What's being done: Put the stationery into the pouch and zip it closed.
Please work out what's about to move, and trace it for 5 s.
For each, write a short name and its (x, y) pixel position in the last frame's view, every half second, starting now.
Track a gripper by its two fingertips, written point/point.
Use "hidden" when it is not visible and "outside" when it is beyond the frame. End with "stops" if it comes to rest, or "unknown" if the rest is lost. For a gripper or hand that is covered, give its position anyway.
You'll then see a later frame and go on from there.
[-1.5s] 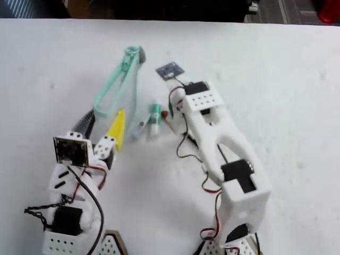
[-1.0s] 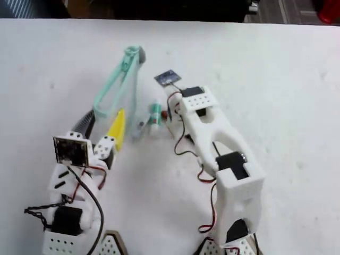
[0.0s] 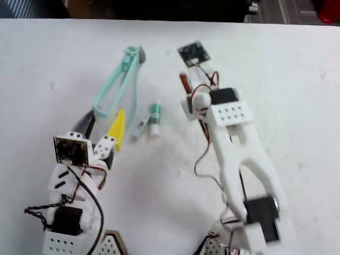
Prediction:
red-capped pen: (195, 107) (154, 78) (112, 50) (118, 54) (126, 74) hidden hidden hidden hidden hidden hidden
left gripper: (95, 109)/(122, 109) (99, 110)/(125, 111) (102, 111)/(129, 112) (102, 111)/(129, 112) (102, 111)/(129, 112) (102, 111)/(129, 112) (95, 110)/(122, 110) (91, 109)/(118, 108) stops
right gripper: (190, 104)/(197, 100) (147, 78)/(155, 73) (105, 52)/(114, 46) (110, 56)/(120, 51) (116, 64)/(134, 52) (140, 61)/(166, 47) (170, 89)/(194, 80) (175, 113)/(196, 107) (167, 118)/(187, 111) (158, 123)/(177, 116) (153, 124)/(170, 116)

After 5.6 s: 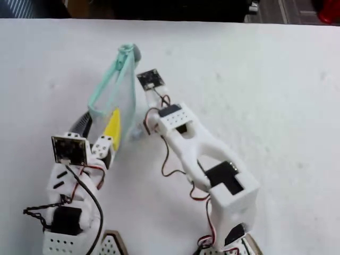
green and white glue stick: hidden (186, 120) (222, 119) (222, 118) (222, 118) (222, 118) (222, 116) (222, 114) (222, 113) (224, 111) (224, 100)
right gripper: (150, 120)/(164, 114) (183, 120)/(193, 114) (227, 126)/(231, 115) (227, 126)/(231, 113) (228, 120)/(237, 108) (221, 104)/(241, 114) (220, 105)/(237, 117) (219, 105)/(233, 120) (224, 105)/(235, 119) (231, 103)/(238, 113) (226, 90)/(235, 96)

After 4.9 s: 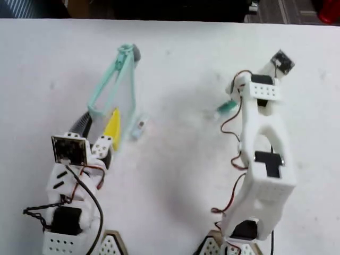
translucent teal zipper pouch: (116, 97) (123, 96) (126, 97) stops
green and white glue stick: (229, 106) (211, 83) (150, 73) (127, 66) (130, 79) (133, 85) (134, 84) hidden hidden hidden hidden
left gripper: (91, 109)/(117, 107) (102, 111)/(129, 113) (106, 111)/(131, 114) stops
right gripper: (232, 97)/(240, 105) (210, 69)/(222, 69) (140, 66)/(158, 56) (114, 61)/(131, 50) (116, 75)/(134, 65) (121, 81)/(139, 70) (123, 81)/(140, 68) (124, 84)/(141, 72) (126, 86)/(142, 76) (127, 90)/(142, 80) (128, 94)/(139, 82)

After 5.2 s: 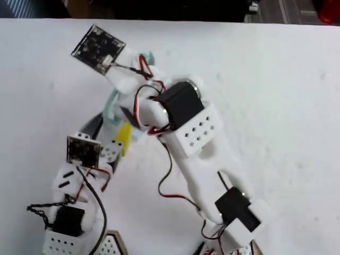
translucent teal zipper pouch: (127, 98) (125, 98) (125, 98) (129, 99) (129, 100) (126, 100) (122, 100) (120, 100) (114, 100) (108, 100) (104, 100)
left gripper: (105, 111)/(131, 115) (104, 111)/(131, 115) (104, 111)/(131, 115) (107, 111)/(134, 116) (107, 111)/(133, 116) (102, 112)/(129, 116) (98, 112)/(126, 113) (93, 111)/(123, 109) (86, 110)/(116, 106) (79, 109)/(109, 103) (75, 109)/(105, 102)
right gripper: (128, 95)/(139, 83) (127, 96)/(136, 82) (123, 97)/(132, 84) (127, 95)/(135, 84) (130, 93)/(138, 82) (124, 101)/(134, 87) (130, 95)/(143, 80) (152, 70)/(169, 60) (150, 88)/(168, 81) (148, 105)/(166, 102) (137, 115)/(155, 114)

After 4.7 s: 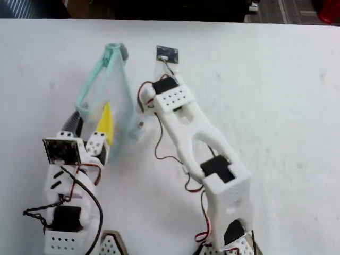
translucent teal zipper pouch: (107, 100) (103, 100) (103, 100) (103, 100) (103, 100) (126, 100) (155, 101) (161, 107) (158, 112) (150, 113) (149, 113)
light blue and white eraser: (140, 128) (139, 128) (141, 128) (142, 131) (146, 118) (177, 103) (214, 87) (196, 77) (166, 75) (144, 84) (141, 91)
left gripper: (78, 109)/(108, 102) (73, 109)/(103, 101) (73, 109)/(103, 101) (73, 109)/(103, 101) (73, 109)/(101, 101) (97, 111)/(122, 107) (126, 114)/(148, 113) (135, 119)/(159, 124) (133, 122)/(158, 129) (126, 121)/(151, 129) (123, 119)/(150, 130)
right gripper: (146, 110)/(164, 108) (131, 118)/(149, 117) (138, 120)/(155, 120) (139, 123)/(151, 125) (143, 111)/(154, 114) (174, 94)/(185, 97) (212, 76)/(222, 79) (189, 71)/(205, 69) (154, 74)/(173, 66) (133, 83)/(150, 74) (131, 89)/(146, 80)

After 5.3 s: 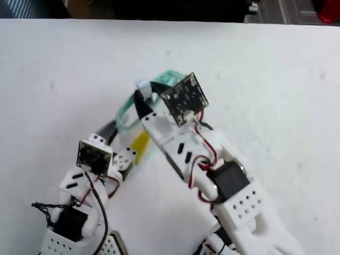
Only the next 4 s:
translucent teal zipper pouch: (149, 112) (151, 111) (158, 112) (165, 112) (167, 111) (167, 108) (178, 117) (192, 146) (190, 155)
left gripper: (120, 119)/(149, 127) (118, 118)/(151, 122) (132, 123)/(154, 127) (144, 127)/(159, 133) (143, 127)/(165, 139) (122, 121)/(149, 135) (85, 104)/(111, 107) (90, 104)/(113, 107) (132, 127)/(151, 136)
right gripper: (136, 90)/(150, 81) (133, 108)/(162, 84) (142, 106)/(170, 90) (152, 105)/(177, 95) (161, 106)/(177, 100) (169, 105)/(174, 100) (176, 112)/(179, 107) (186, 148)/(185, 141) (184, 159)/(181, 151)

